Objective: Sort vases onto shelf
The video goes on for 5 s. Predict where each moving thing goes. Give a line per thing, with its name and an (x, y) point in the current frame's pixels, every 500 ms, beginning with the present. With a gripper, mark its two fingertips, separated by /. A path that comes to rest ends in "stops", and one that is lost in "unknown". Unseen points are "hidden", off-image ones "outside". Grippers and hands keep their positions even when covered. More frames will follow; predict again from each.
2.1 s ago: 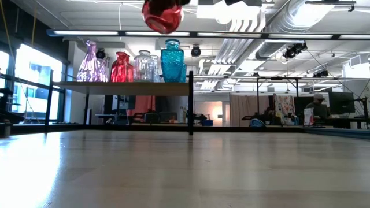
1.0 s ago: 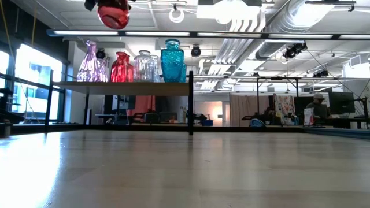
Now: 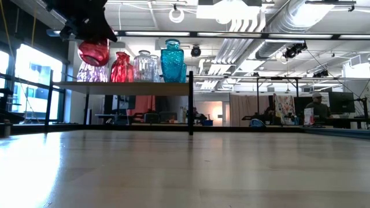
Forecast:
round red glass vase: (94, 47) (105, 59) (109, 64) (109, 65) (111, 65) (112, 65) stops
robot's left gripper: (111, 44)/(117, 40) (116, 50)/(123, 46) (117, 56)/(124, 54) (118, 58)/(124, 56) (118, 59)/(124, 57) (120, 59)/(126, 57) (121, 59)/(127, 58) (121, 61)/(128, 59) (119, 62)/(129, 59) (122, 56)/(132, 52) (120, 32)/(130, 28)

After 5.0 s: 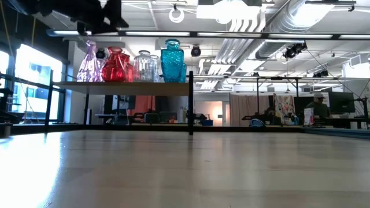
robot's left gripper: (120, 32)/(130, 28) (126, 15)/(131, 6) outside outside outside outside outside outside outside outside outside

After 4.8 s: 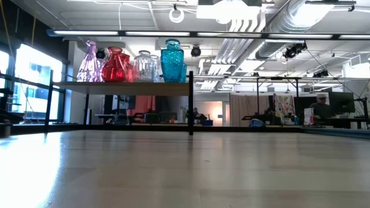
ribbed purple glass bottle vase: hidden hidden hidden hidden hidden hidden hidden hidden hidden (240, 18) (215, 21)

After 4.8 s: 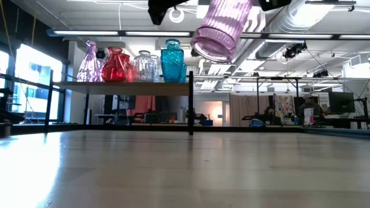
ribbed purple glass bottle vase: (224, 21) (202, 19) (183, 15) (173, 10) (172, 11) (174, 12) (169, 15) (162, 18) (156, 22) (137, 17) (116, 12)
robot's left gripper: outside outside outside outside outside outside outside (195, 10)/outside outside outside outside

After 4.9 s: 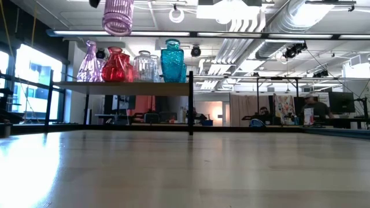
ribbed purple glass bottle vase: (119, 11) (105, 15) (91, 20) (78, 23) (74, 24) (74, 24) (73, 25) (70, 28) (69, 31) (70, 38) (72, 47)
robot's left gripper: outside outside (103, 4)/outside (92, 10)/(95, 5) (89, 10)/(91, 6) (88, 11)/(91, 6) (88, 11)/(91, 6) (85, 16)/(88, 11) (85, 16)/(88, 12) (81, 29)/(85, 26) (79, 34)/(82, 31)
robot's right gripper: outside outside outside (259, 19)/(258, 27) (265, 35)/(263, 42) (271, 52)/(269, 58) (273, 69)/(270, 74) (274, 79)/(273, 85) (276, 83)/(275, 89) stops

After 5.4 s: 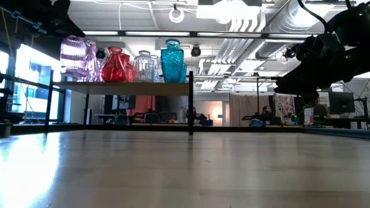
ribbed purple glass bottle vase: (73, 55) (77, 58) (79, 60) stops
robot's left gripper: (82, 37)/(86, 35) (82, 40)/(87, 39) (86, 43)/(91, 42) (87, 46)/(93, 45) (85, 48)/(93, 47) (86, 51)/(96, 49) (88, 48)/(98, 46) (88, 37)/(98, 35) (89, 11)/(95, 4) (77, 31)/(79, 23) (77, 36)/(80, 27)

